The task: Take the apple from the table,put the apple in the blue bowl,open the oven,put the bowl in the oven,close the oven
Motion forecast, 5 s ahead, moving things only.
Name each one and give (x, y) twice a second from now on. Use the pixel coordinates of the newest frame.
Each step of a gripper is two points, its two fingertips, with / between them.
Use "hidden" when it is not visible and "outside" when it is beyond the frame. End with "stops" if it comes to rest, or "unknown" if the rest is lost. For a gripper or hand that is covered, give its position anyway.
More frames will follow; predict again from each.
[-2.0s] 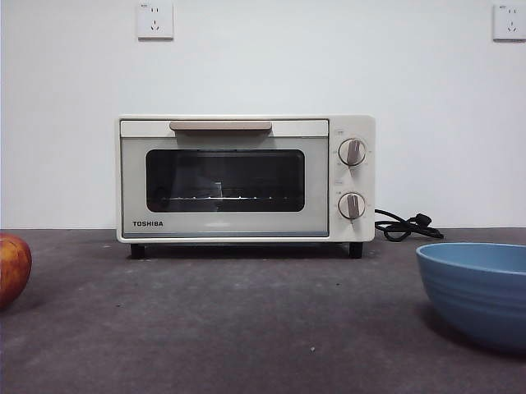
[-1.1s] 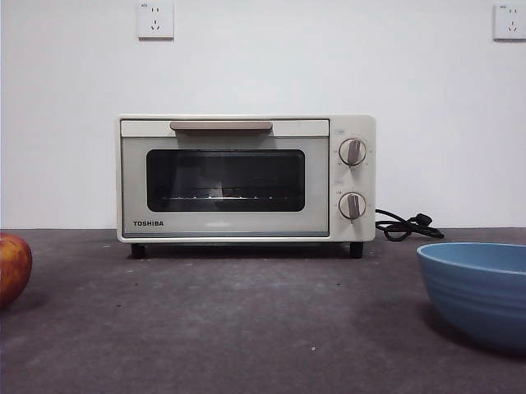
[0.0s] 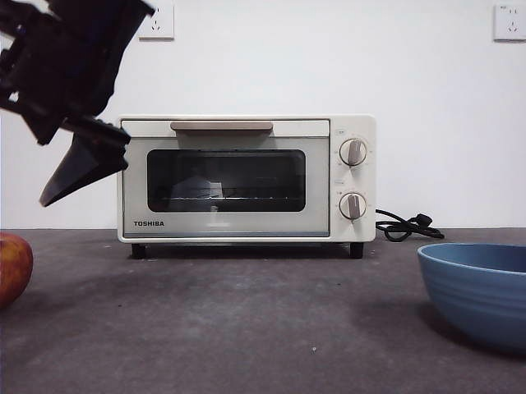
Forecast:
red-yellow apple: (2, 272) (2, 272) (5, 262) (96, 111) (275, 11) (471, 112) (500, 193) (498, 246) (504, 276) (505, 281) (505, 281)
left gripper: (43, 204)/(0, 168) (31, 258)/(0, 234) (37, 269)/(0, 250) (137, 126)/(55, 112) outside (524, 131)/(464, 130) (524, 200)/(456, 195) (524, 256)/(446, 249) (524, 279)/(444, 269) (524, 144)/(426, 127) (207, 66)/(192, 65)

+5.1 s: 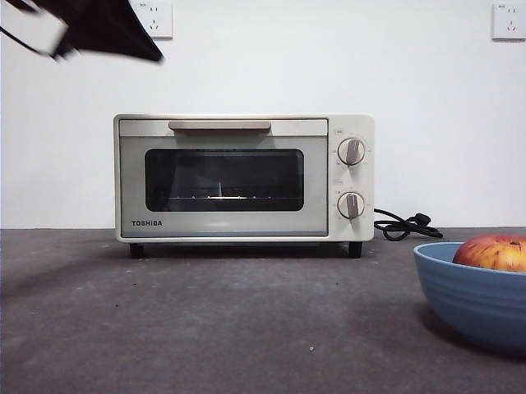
oven door with glass window: (224, 178) (224, 178) (224, 178) (223, 179) (219, 185) (213, 217) (210, 245) stops
left gripper: (162, 58)/(159, 60) (206, 114)/(202, 117) (202, 118)/(198, 121) (206, 124)/(202, 126) (181, 145)/(177, 148) (174, 222)/(169, 226) (169, 245)/(163, 249) (153, 204)/(146, 210) outside outside outside

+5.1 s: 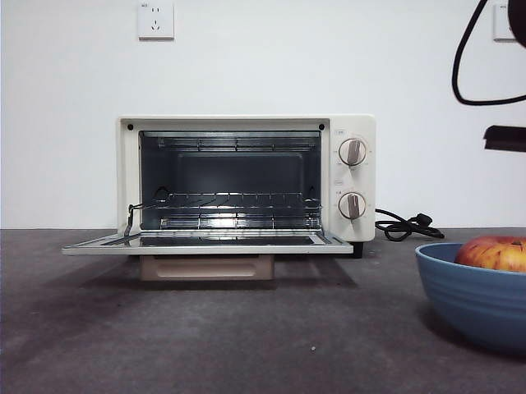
red-yellow apple: (505, 281) (465, 198) (330, 131) (263, 135) (269, 169) (279, 172) (274, 173) stops
blue bowl: (503, 295) (459, 212) (322, 141) (255, 142) (265, 176) (277, 181) stops
left gripper: outside outside outside outside outside outside outside outside outside (51, 89)/(39, 96) (70, 110)/(59, 117)
right gripper: outside (523, 182)/(524, 185) (375, 137)/(378, 140) (297, 141)/(301, 144) (303, 174)/(307, 176) (311, 172)/(316, 173) (303, 170)/(323, 176) (301, 152)/(323, 160) (309, 94)/(333, 103) (321, 48)/(348, 57) outside

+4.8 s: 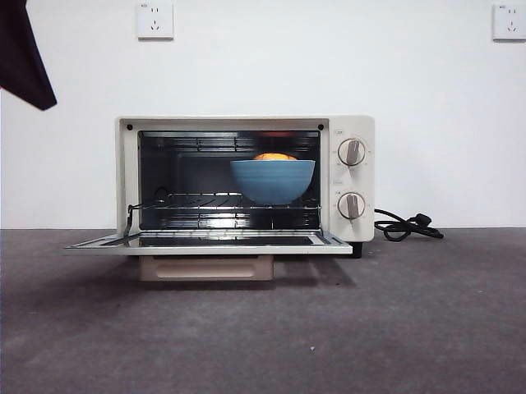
red-yellow apple: (274, 173) (274, 173) (274, 173) (274, 173) (274, 173) (274, 173) (274, 169) (274, 162) hidden hidden hidden
blue bowl: (273, 181) (273, 181) (273, 181) (273, 181) (273, 181) (273, 180) (273, 176) (273, 169) (271, 174) stops
oven door with glass window: (210, 245) (210, 245) (210, 245) (210, 245) (210, 245) (210, 243) (211, 229) (217, 194) (223, 181) stops
left gripper: (56, 103)/(44, 110) (87, 119)/(78, 125) (105, 158)/(99, 163) (60, 228)/(55, 234) (63, 248)/(59, 251) (69, 257)/(66, 261) (83, 243)/(80, 247) (106, 190)/(104, 193) (117, 147)/(115, 150) (137, 105)/(134, 109) outside

